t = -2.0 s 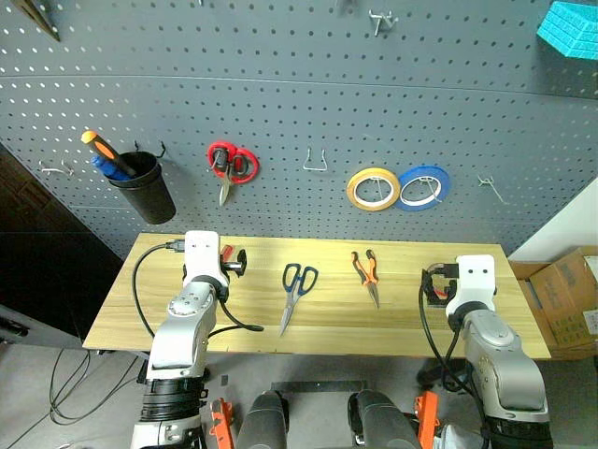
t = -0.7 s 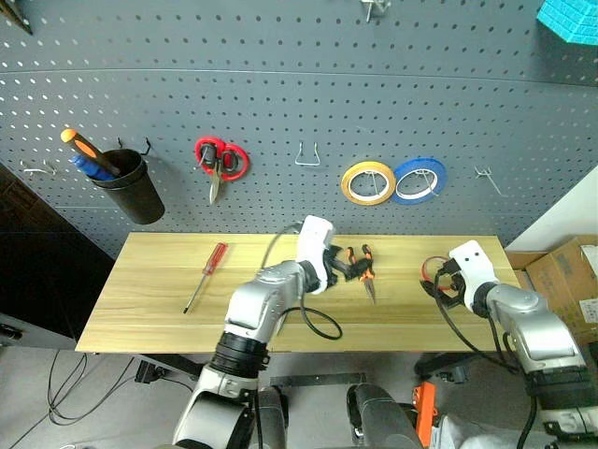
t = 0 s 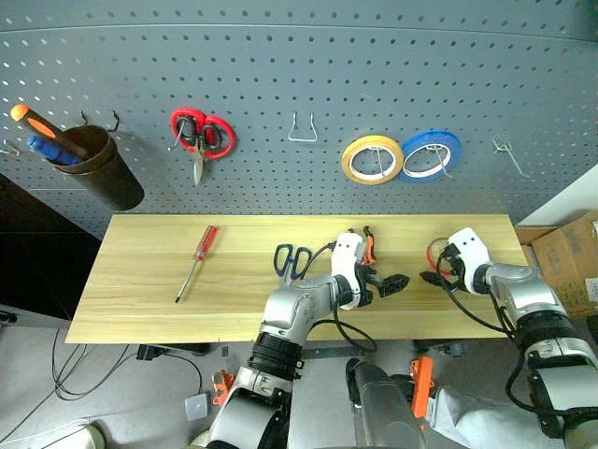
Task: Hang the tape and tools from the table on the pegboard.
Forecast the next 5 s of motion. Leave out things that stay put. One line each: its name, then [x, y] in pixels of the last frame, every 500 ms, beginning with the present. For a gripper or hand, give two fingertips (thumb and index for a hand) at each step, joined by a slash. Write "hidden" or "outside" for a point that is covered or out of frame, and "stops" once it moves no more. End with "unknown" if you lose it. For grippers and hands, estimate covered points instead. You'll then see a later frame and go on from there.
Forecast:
red tape roll: [443, 255] [441, 254] [465, 254] [489, 239] [503, 200] [490, 181] [480, 180] [473, 181] [473, 180] [474, 180] [491, 177]
orange-handled pliers: [366, 253] [364, 251] [363, 252] [358, 256] [353, 266] [349, 269] [349, 269] [356, 266] [360, 264] [363, 263] [366, 261]
red-handled screwdriver: [198, 261] [196, 260] [195, 263] [193, 271] [194, 281] [191, 288] [190, 288] [195, 280] [200, 275] [202, 272] [204, 265]
left gripper: [376, 270]/[409, 279] [377, 268]/[410, 277] [389, 254]/[423, 267] [402, 237]/[435, 254] [396, 222]/[426, 240] [405, 224]/[435, 243] [410, 218]/[442, 238] [393, 222]/[425, 238] [388, 224]/[420, 240] [380, 227]/[413, 242] [318, 250]/[352, 259]
right gripper: [420, 274]/[448, 257] [428, 270]/[439, 264] [447, 266]/[456, 261] [463, 250]/[471, 247] [472, 213]/[480, 210] [462, 194]/[470, 190] [454, 193]/[462, 189] [448, 195]/[457, 192] [442, 219]/[466, 215] [434, 252]/[477, 246] [383, 260]/[417, 250]

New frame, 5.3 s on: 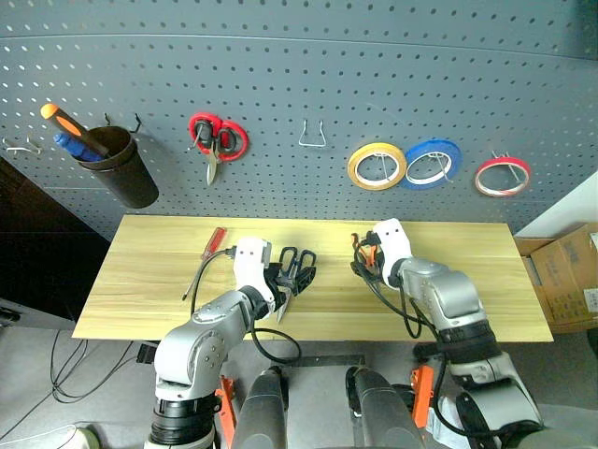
red tape roll: [502, 176] [501, 171] [505, 167] [513, 168] [517, 174] [524, 180] stops
orange-handled pliers: [368, 259] [368, 255] [369, 253] [369, 242] [337, 185] [321, 106] [320, 56] [328, 64] [339, 91] [344, 105] [344, 113]
blue-handled scissors: [293, 277] [292, 272] [292, 269] [295, 269] [296, 270] [300, 269] stops
left gripper: [281, 264]/[316, 268] [292, 266]/[326, 271] [301, 267]/[335, 272] [301, 262]/[336, 267] [288, 251]/[325, 253] [277, 213]/[317, 213] [264, 181]/[304, 179] [258, 173]/[299, 172] [258, 172]/[300, 171] [261, 188]/[301, 187] [268, 226]/[304, 228]
right gripper: [352, 265]/[381, 253] [354, 260]/[376, 252] [361, 259]/[376, 255] [364, 255]/[377, 248] [332, 208]/[353, 194] [311, 132]/[338, 117] [306, 82]/[336, 69] [313, 87]/[342, 76] [324, 108]/[351, 99] [328, 137]/[355, 125] [325, 188]/[349, 163]

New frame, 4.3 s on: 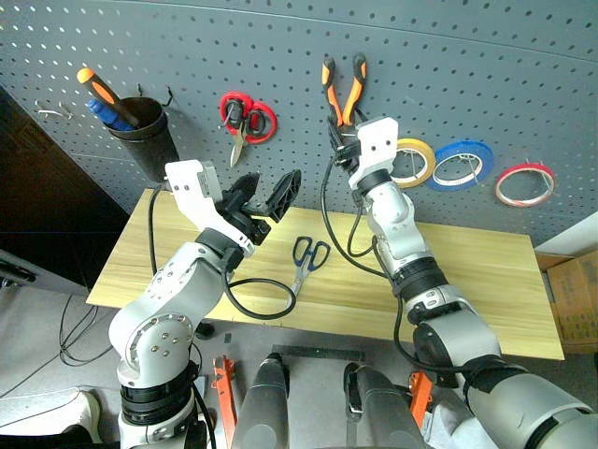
red tape roll: [524, 184] [523, 182] [521, 180] [514, 176] [512, 174] [510, 172] [510, 172] [508, 172] [509, 176] [507, 186] [503, 191]
orange-handled pliers: [344, 102] [344, 110] [344, 118] [340, 121] [337, 121] [335, 120] [334, 120] [333, 120] [337, 124] [340, 134] [340, 141]
blue-handled scissors: [306, 267] [304, 267] [302, 267] [300, 267] [297, 267] [295, 267] [291, 259] [276, 231] [245, 199] [218, 171] [224, 168]
red-handled screwdriver: hidden hidden hidden [211, 246] [209, 247] [207, 247] [207, 247] [207, 248] [211, 249] [215, 254] [218, 259]
left gripper: [259, 173]/[300, 170] [265, 211]/[303, 211] [272, 249]/[306, 252] [275, 275]/[304, 280] [274, 282]/[298, 286] [274, 288]/[292, 293] [277, 280]/[283, 282] [263, 257]/[268, 259] [232, 232]/[239, 233] [209, 211]/[217, 212] [216, 206]/[225, 207]
right gripper: [329, 117]/[357, 109] [326, 168]/[351, 148] [324, 218]/[345, 186] [321, 271]/[332, 227] [329, 288]/[336, 242] [336, 305]/[339, 257] [335, 296]/[339, 249] [329, 269]/[341, 224] [316, 216]/[344, 181] [302, 208]/[330, 172] [298, 202]/[328, 165]

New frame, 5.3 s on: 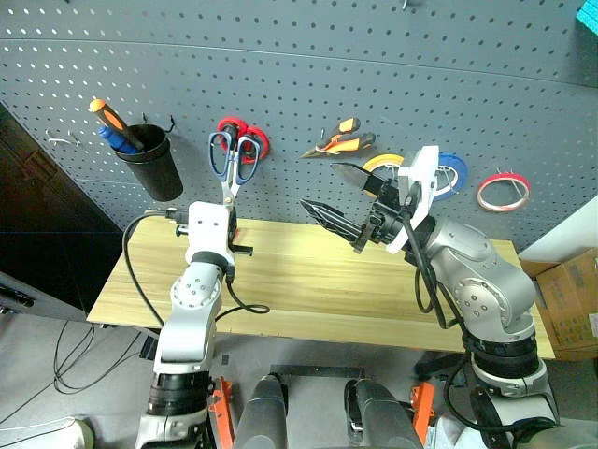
red tape roll: [503, 192] [502, 192] [498, 191] [504, 186] [507, 177] [503, 170] [499, 162] [501, 174] [505, 191] [508, 204] [503, 203]
orange-handled pliers: [340, 141] [340, 141] [338, 141] [338, 136] [335, 125] [328, 120] [320, 114] [327, 124] [341, 139] [354, 148] [350, 149]
blue-handled scissors: [232, 171] [235, 167] [237, 165] [236, 157] [228, 146] [217, 143] [205, 139] [217, 145] [236, 155] [249, 162] [249, 164]
red-handled screwdriver: [218, 259] [218, 259] [216, 259] [215, 255] [213, 250] [214, 250] [216, 250] [196, 216] [160, 168] [127, 74] [148, 88]
left gripper: [224, 206]/[233, 207] [211, 196]/[249, 196] [191, 230]/[237, 232] [182, 246]/[226, 255] [186, 243]/[221, 255] [199, 243]/[221, 252] [212, 243]/[221, 249] [194, 209]/[203, 212] [156, 161]/[167, 162] [121, 68]/[133, 69] [140, 73]/[151, 73]
right gripper: [300, 200]/[331, 164] [302, 198]/[334, 163] [292, 244]/[318, 204] [274, 266]/[295, 225] [269, 266]/[289, 227] [278, 260]/[300, 223] [287, 255]/[311, 219] [279, 232]/[304, 198] [267, 208]/[292, 176] [254, 176]/[284, 145] [258, 158]/[291, 129]
human hand: outside outside outside outside outside outside [576, 361]/[584, 369] [578, 374]/[586, 382] [580, 391]/[588, 400] [580, 403]/[587, 412] [576, 401]/[584, 410]

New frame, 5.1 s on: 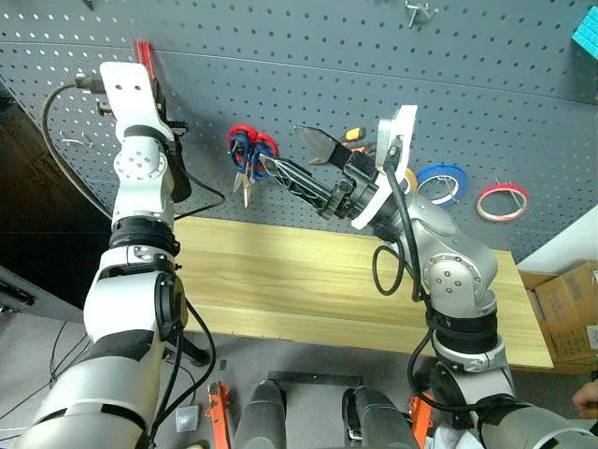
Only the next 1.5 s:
red tape roll: [502, 202] [494, 198] [494, 198] [484, 199]
orange-handled pliers: [349, 150] [340, 150] [340, 151] [332, 153]
blue-handled scissors: [249, 164] [243, 166] [240, 165] [236, 170]
red-handled screwdriver: [154, 96] [162, 143] [162, 143] [158, 150]
left gripper: [146, 80]/[157, 80] [151, 117]/[170, 117] [120, 117]/[172, 115] [218, 188]/[275, 189]
right gripper: [260, 155]/[293, 127] [264, 155]/[298, 127] [271, 161]/[305, 133] [351, 227]/[398, 213]

